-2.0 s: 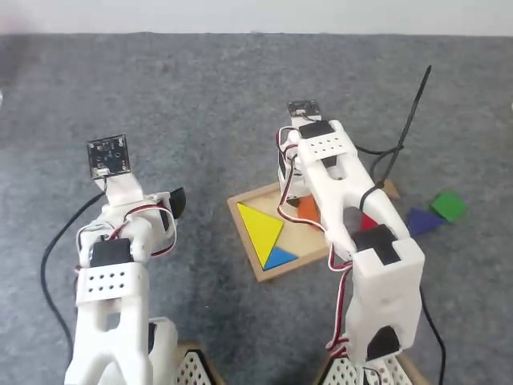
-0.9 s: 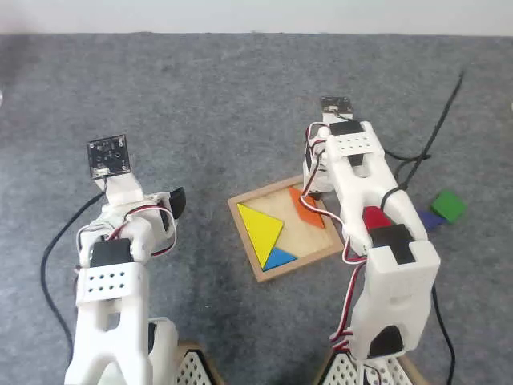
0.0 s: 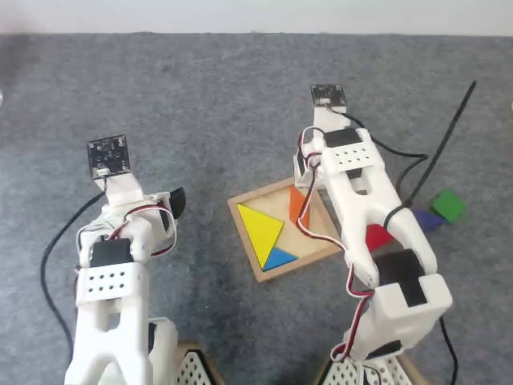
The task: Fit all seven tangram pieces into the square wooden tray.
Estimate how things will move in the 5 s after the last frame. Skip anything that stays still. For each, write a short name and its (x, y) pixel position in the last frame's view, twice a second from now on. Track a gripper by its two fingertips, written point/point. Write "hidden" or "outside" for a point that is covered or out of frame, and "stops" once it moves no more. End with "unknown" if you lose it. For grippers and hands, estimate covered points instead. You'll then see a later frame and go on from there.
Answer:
orange parallelogram: (300, 209) (300, 211) (300, 213) (303, 210) (304, 210) (305, 211) (302, 214) (293, 214) hidden hidden (297, 219)
right gripper: (313, 197)/(331, 196) (307, 200)/(325, 198) (301, 204)/(319, 201) (313, 199)/(330, 196) (309, 197)/(327, 194) (305, 198)/(323, 195) (298, 206)/(316, 201) (288, 214)/(305, 205) (292, 218)/(303, 205) (294, 211)/(309, 202) (294, 207)/(311, 203)

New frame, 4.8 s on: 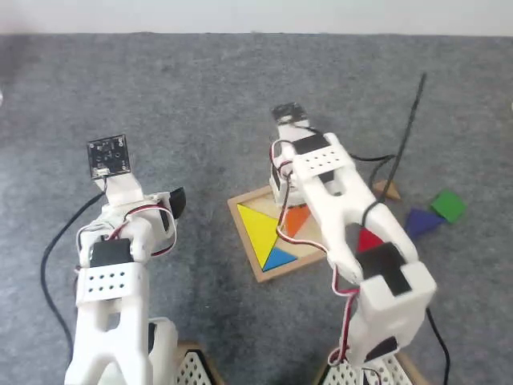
orange parallelogram: (297, 218) (296, 221) (295, 219) (294, 218) (295, 226) (295, 240) (301, 240) stops
right gripper: (295, 205)/(313, 201) (293, 209)/(309, 207) (292, 209)/(309, 207) (290, 205)/(307, 203) (292, 209)/(309, 207) (304, 212)/(321, 210) (354, 192)/(372, 190) (420, 200)/(440, 204) (429, 216)/(450, 221) (392, 225)/(414, 226) (369, 223)/(399, 227)

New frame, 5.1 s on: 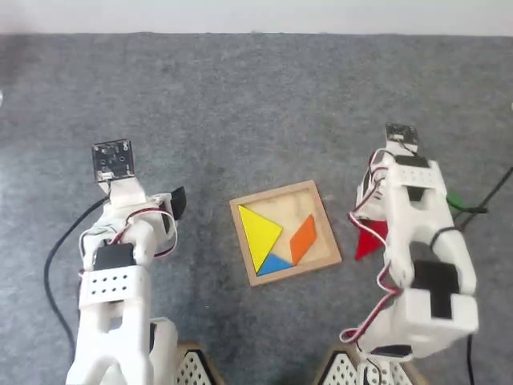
large red triangle: (374, 229) (366, 232) (370, 239) (377, 246) (383, 253) (388, 252) (396, 251) (396, 251) (396, 249) (398, 238) (398, 238)
right gripper: (366, 221)/(398, 226) (355, 223)/(390, 231) (359, 230)/(394, 239) (366, 238)/(401, 248) (372, 245)/(406, 257) (374, 248)/(408, 260) (384, 244)/(417, 256) (384, 245)/(417, 257) (382, 241)/(415, 253) (368, 216)/(403, 231) (392, 222)/(424, 236)

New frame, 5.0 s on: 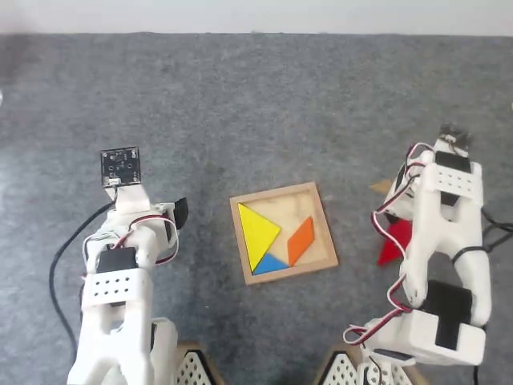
large red triangle: (398, 238) (395, 237) (393, 236) (390, 234) (391, 236) (391, 237) (391, 237) (392, 235) (394, 231) (394, 227) (395, 226)
right gripper: (392, 222)/(424, 236) (389, 222)/(422, 235) (386, 222)/(420, 234) (383, 221)/(418, 233) (379, 228)/(413, 241) (378, 229)/(411, 242) (377, 231)/(411, 242) (375, 234)/(409, 242) (376, 229)/(408, 236) (377, 221)/(409, 227) (378, 222)/(411, 227)

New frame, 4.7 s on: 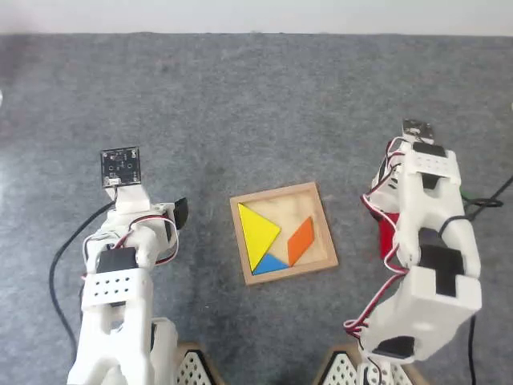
large red triangle: (394, 225) (395, 226) (390, 222) (390, 217) (397, 213) (404, 209) (405, 207) (405, 206) (406, 209) (405, 211) (401, 211)
right gripper: (377, 218)/(410, 224) (379, 225)/(411, 229) (373, 218)/(406, 223) (373, 215)/(405, 221) (381, 209)/(413, 211) (389, 203)/(421, 202) (388, 201)/(422, 199) (385, 204)/(422, 202) (384, 208)/(422, 207) (385, 209)/(420, 210) (385, 209)/(416, 210)

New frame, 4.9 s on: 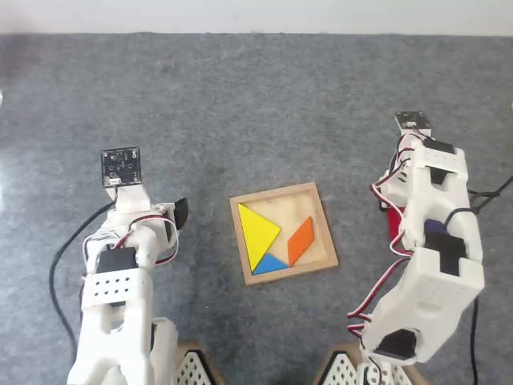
orange parallelogram: (301, 241) (301, 241) (301, 241) (294, 239) (293, 239) stops
large red triangle: (402, 212) (400, 207) (366, 193) (342, 202) (337, 204) (327, 202) (314, 202) (285, 208) (277, 207) (272, 205) (274, 204)
right gripper: (385, 210)/(417, 211) (384, 205)/(414, 208) (350, 186)/(382, 197) (302, 190)/(335, 201) (364, 182)/(398, 197) (337, 195)/(366, 201) (309, 205)/(334, 204) (279, 209)/(302, 206) (270, 205)/(292, 204) (265, 201)/(286, 203) (267, 197)/(287, 203)

